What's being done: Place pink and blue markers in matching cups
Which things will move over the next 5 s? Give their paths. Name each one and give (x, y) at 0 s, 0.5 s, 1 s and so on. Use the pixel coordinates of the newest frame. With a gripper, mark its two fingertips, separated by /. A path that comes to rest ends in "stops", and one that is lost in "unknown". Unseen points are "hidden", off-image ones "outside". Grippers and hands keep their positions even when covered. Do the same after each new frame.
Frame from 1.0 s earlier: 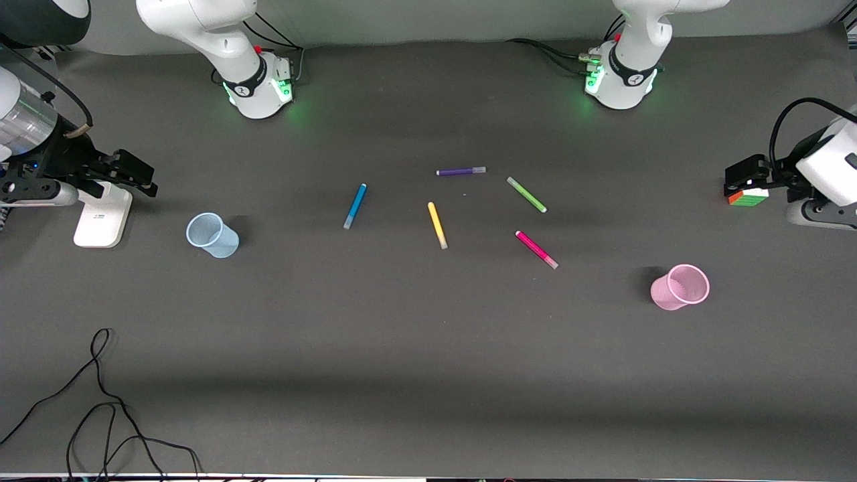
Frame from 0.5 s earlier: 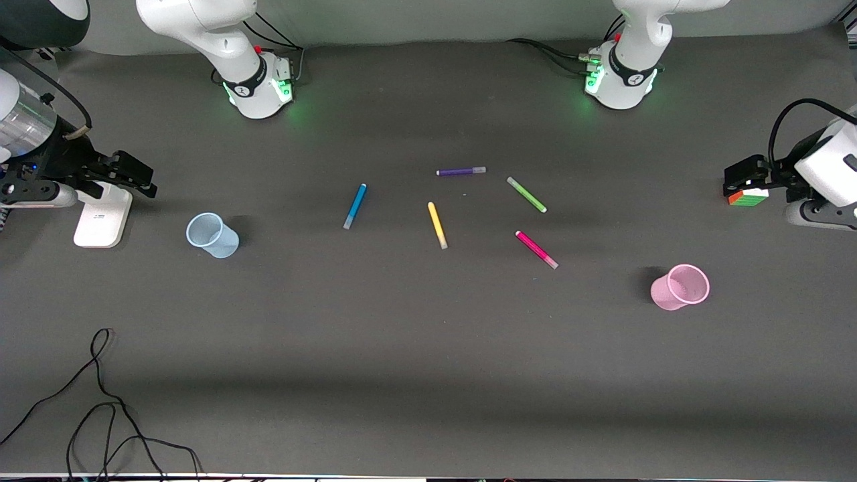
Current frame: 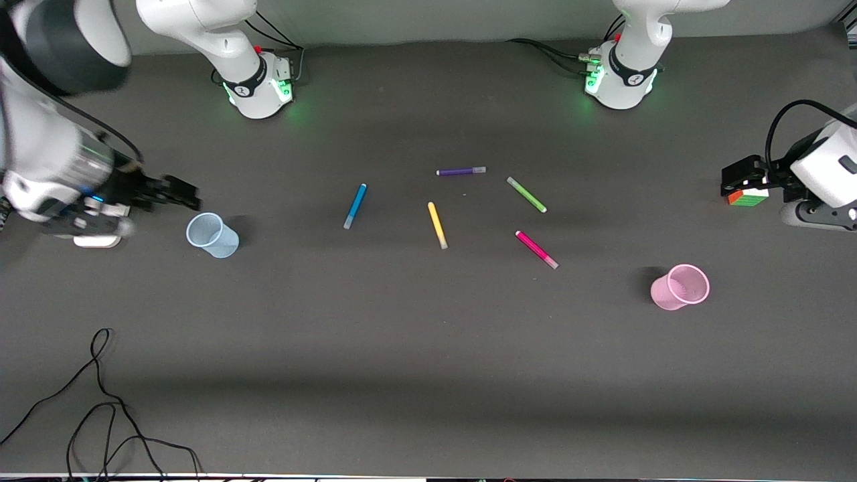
blue marker: (355, 206) (355, 206) (355, 206) (355, 206) (355, 206) (356, 206) (338, 203) (256, 206) (201, 198) (183, 215) (186, 224)
pink marker: (536, 249) (536, 249) (536, 249) (536, 249) (536, 249) hidden hidden hidden (534, 256) (577, 259) (643, 256)
robot's left gripper: (725, 192)/(782, 197) (662, 194)/(717, 191) (593, 214)/(636, 190) (551, 224)/(582, 194) (526, 235)/(553, 209) (510, 250)/(535, 227) (510, 252)/(531, 233) (515, 248)/(526, 238) (519, 246)/(523, 242) (556, 254)/(561, 249) (648, 244)/(654, 239)
robot's right gripper: (153, 207)/(197, 206) (279, 210)/(316, 215) (324, 224)/(354, 235) (328, 216)/(355, 228) (332, 214)/(355, 226) (344, 219)/(349, 221) (328, 216)/(333, 219) (236, 221)/(243, 223) (184, 208)/(192, 209) (165, 226)/(173, 226) (169, 234)/(176, 234)

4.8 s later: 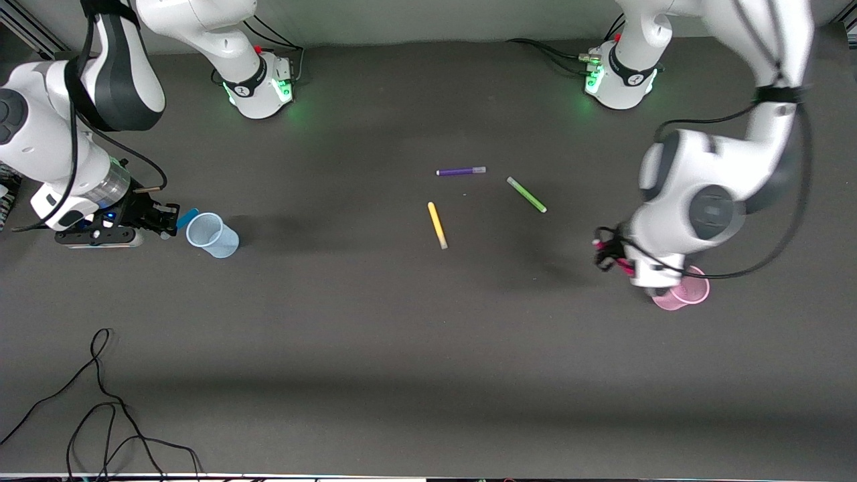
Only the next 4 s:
blue marker: (182, 222) (190, 227) (197, 231) (197, 232) (199, 233) (205, 236) stops
pink marker: (620, 260) (668, 252) (704, 248) (695, 259) (686, 272) (682, 279) stops
robot's left gripper: (602, 252)/(608, 247) (682, 234)/(689, 230) (698, 229)/(706, 228) (690, 241)/(697, 241) (685, 247)/(693, 246) (682, 252)/(719, 253) (729, 240)/(779, 240) (739, 217)/(793, 217) (732, 190)/(791, 194)
robot's right gripper: (166, 232)/(173, 232) (176, 238)/(183, 238) (188, 236)/(195, 236) (186, 236)/(193, 236) (187, 239)/(194, 238) (178, 239)/(201, 238) (156, 235)/(194, 234) (114, 223)/(159, 221) (100, 200)/(150, 197)

